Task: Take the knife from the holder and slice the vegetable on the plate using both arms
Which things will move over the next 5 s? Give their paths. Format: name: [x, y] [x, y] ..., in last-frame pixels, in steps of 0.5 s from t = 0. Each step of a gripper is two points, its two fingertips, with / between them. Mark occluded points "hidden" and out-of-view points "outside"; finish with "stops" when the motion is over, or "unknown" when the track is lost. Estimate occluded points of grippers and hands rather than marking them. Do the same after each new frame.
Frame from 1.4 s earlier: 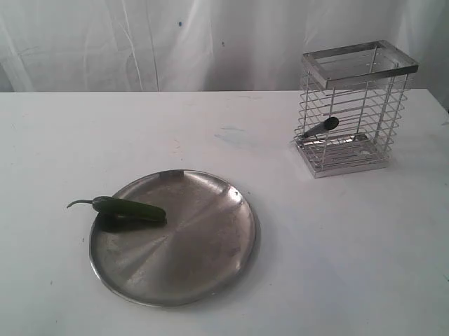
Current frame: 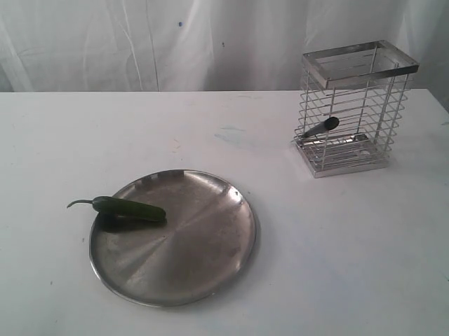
right gripper: outside outside outside [351, 155]/[373, 129] [331, 123]/[355, 96] [311, 91]/[336, 63] [328, 85]/[342, 59] [325, 106]/[335, 84] [307, 124]/[319, 103] [305, 129]/[319, 110] [306, 129]/[322, 113]

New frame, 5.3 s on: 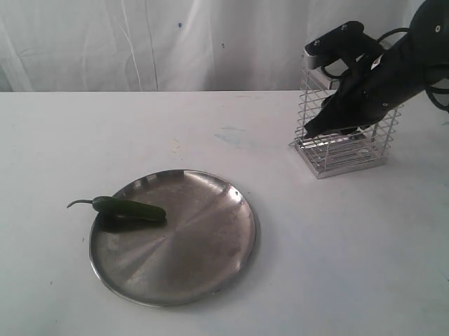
black knife: [316, 130] [323, 115] [330, 101] [322, 81] [286, 76] [248, 112] [231, 133] [233, 145] [241, 164] [218, 201] [211, 222]
right gripper: [307, 129]/[322, 113] [323, 105]/[335, 91] [339, 80]/[348, 69] [343, 52]/[350, 41] [316, 49]/[320, 38] [270, 116]/[274, 95] [237, 171]/[248, 128] [234, 199]/[249, 147] [244, 228]/[260, 176] [226, 264]/[238, 214] [221, 286]/[231, 240]

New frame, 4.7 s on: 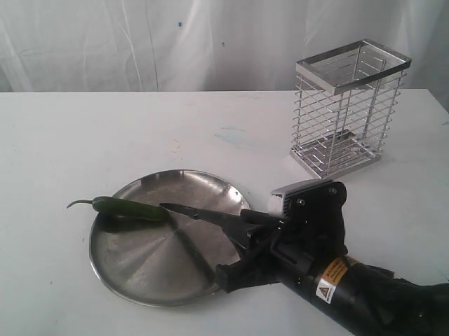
black knife: [208, 216] [212, 227] [216, 237] [220, 245] stops
right gripper: [219, 279]/[229, 230] [223, 290]/[232, 246] [227, 302]/[236, 263] [239, 306]/[244, 272] [280, 281]/[272, 250] [311, 260]/[292, 234] [303, 256]/[280, 247] [284, 254]/[260, 245] [264, 260]/[241, 247] [253, 285]/[234, 270] [252, 291]/[231, 276]

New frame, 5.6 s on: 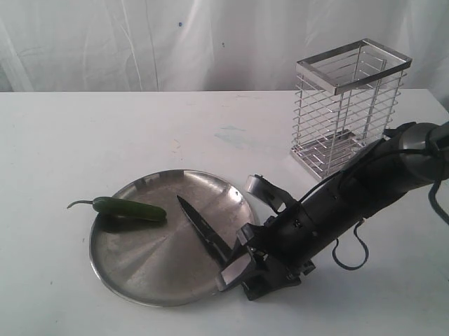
black knife: [220, 245] [219, 245] [216, 246] [212, 240] [210, 180] [227, 108] [230, 129] [233, 149] [237, 146] [243, 143] [246, 144]
left gripper: outside outside outside outside outside outside outside [0, 242]/[21, 213] [15, 283]/[62, 238] [39, 262]/[86, 237] [72, 263]/[109, 250]
right gripper: [250, 296]/[221, 283] [249, 293]/[223, 282] [247, 292]/[230, 281] [244, 284]/[230, 275] [253, 232]/[237, 222] [286, 175]/[266, 165] [284, 189]/[264, 180] [283, 203]/[263, 195] [283, 200]/[265, 192] [287, 198]/[268, 189] [289, 198]/[271, 189]

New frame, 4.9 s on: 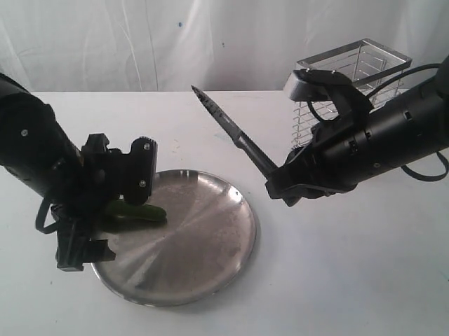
black knife: [245, 144] [251, 141] [255, 139] [255, 139] [256, 138] [260, 137] [262, 137] [262, 137] [261, 143] [277, 163] [281, 163]
green cucumber: [128, 209] [128, 209] [128, 209] [127, 210] [131, 212] [153, 204] [155, 220] [151, 240] [149, 249] stops
left gripper: [69, 267]/[108, 253] [82, 250]/[112, 240] [94, 238]/[117, 231] [95, 242]/[117, 226] [104, 240]/[120, 218] [140, 229]/[152, 211] [142, 239]/[155, 224] [129, 254]/[146, 236] [112, 218]/[134, 195] [90, 242]/[132, 218] [93, 276]/[129, 246]
right gripper: [288, 199]/[270, 190] [291, 195]/[273, 185] [293, 192]/[276, 182] [293, 192]/[276, 182] [294, 192]/[277, 181] [298, 191]/[280, 180] [300, 191]/[281, 180] [300, 191]/[281, 180] [300, 196]/[281, 185] [295, 211]/[301, 191] [282, 210]/[305, 185]

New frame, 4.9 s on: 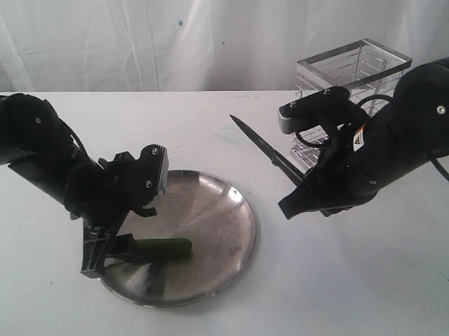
black knife: [282, 163] [277, 162] [276, 162] [276, 162] [275, 168] [262, 186] [217, 228] [216, 217] [212, 231] [208, 245] [204, 252]
green cucumber: [149, 249] [149, 249] [150, 234] [153, 231] stops
left gripper: [92, 274]/[130, 245] [99, 284]/[125, 251] [109, 270]/[130, 242] [121, 265]/[138, 233] [128, 239]/[143, 205] [132, 191]/[146, 160] [161, 178]/[166, 172] [159, 190]/[163, 182] [160, 192]/[165, 185] [161, 195]/[166, 187] [162, 196]/[167, 189]
right gripper: [283, 211]/[306, 185] [278, 208]/[300, 183] [277, 207]/[300, 183] [277, 207]/[300, 183] [277, 212]/[299, 188] [266, 227]/[288, 202] [192, 270]/[228, 245] [187, 259]/[223, 234] [179, 273]/[217, 249] [170, 286]/[211, 263] [162, 293]/[204, 269]

